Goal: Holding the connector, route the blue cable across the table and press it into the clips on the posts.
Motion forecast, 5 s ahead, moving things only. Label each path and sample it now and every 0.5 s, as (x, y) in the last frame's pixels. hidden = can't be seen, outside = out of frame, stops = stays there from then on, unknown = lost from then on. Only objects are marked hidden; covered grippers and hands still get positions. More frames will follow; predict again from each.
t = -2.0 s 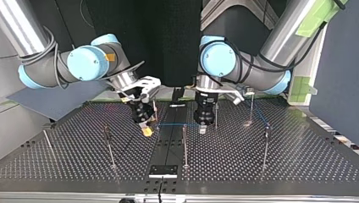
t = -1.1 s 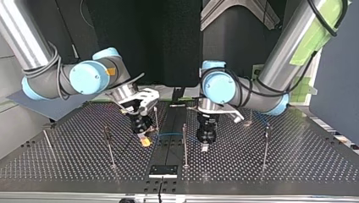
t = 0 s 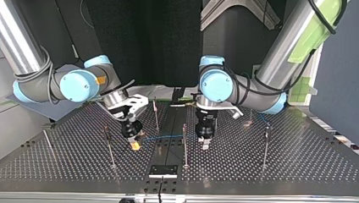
robot's left gripper: (203, 145) (203, 127) (198, 117) (179, 113) (161, 110) (160, 122) (159, 128) (159, 139) (160, 144) (161, 144) (163, 142)
robot's right gripper: (140, 141) (135, 143) (132, 142) (126, 142) stops

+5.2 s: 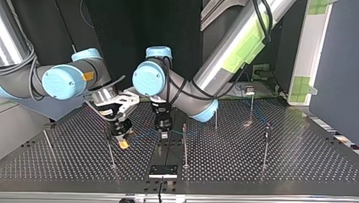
blue cable with connector: (206, 115) (205, 112) (205, 109) (205, 108) (205, 106) (205, 105) (205, 106) (205, 108) (204, 109) (203, 111) (202, 111)
robot's left gripper: (165, 137) (165, 127) (166, 120) (169, 111) (171, 101) (175, 86) (169, 94) (169, 100) (168, 109) (170, 113) (171, 118)
robot's right gripper: (128, 140) (130, 127) (131, 116) (134, 107) (136, 96) (135, 94) (136, 95) (134, 96) (132, 99) (125, 104) (121, 108)

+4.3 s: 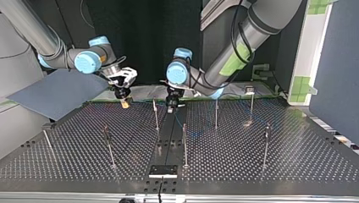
blue cable with connector: (204, 110) (203, 111) (201, 112) (200, 112) (199, 111) (198, 111) stops
robot's left gripper: (170, 112) (171, 116) (171, 116) (170, 109) (166, 102) (154, 90) (143, 91) (144, 89) (139, 97) (136, 102) (137, 107)
robot's right gripper: (128, 102) (123, 106) (119, 109) (119, 109) (119, 108) (114, 108) (110, 108) stops

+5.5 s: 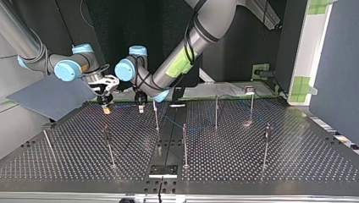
blue cable with connector: (196, 112) (196, 111) (195, 111) (194, 111) (190, 111) (185, 113) (184, 114) (183, 116) stops
robot's left gripper: (142, 109) (141, 108) (142, 109) (135, 108) (127, 109) (122, 125) (131, 130) (130, 137) (133, 137) (131, 131) (131, 127)
robot's right gripper: (110, 108) (112, 108) (112, 108) (103, 115) (93, 120) (79, 125) (83, 126) (79, 131) (76, 132) stops

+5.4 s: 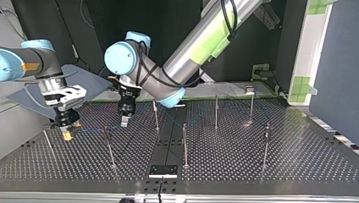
robot's left gripper: (124, 121) (115, 111) (123, 112) (128, 106) (136, 89) (147, 74) (155, 63) (162, 56) (171, 48) (176, 44) (176, 44)
robot's right gripper: (74, 132) (75, 132) (77, 131) (79, 131) stops

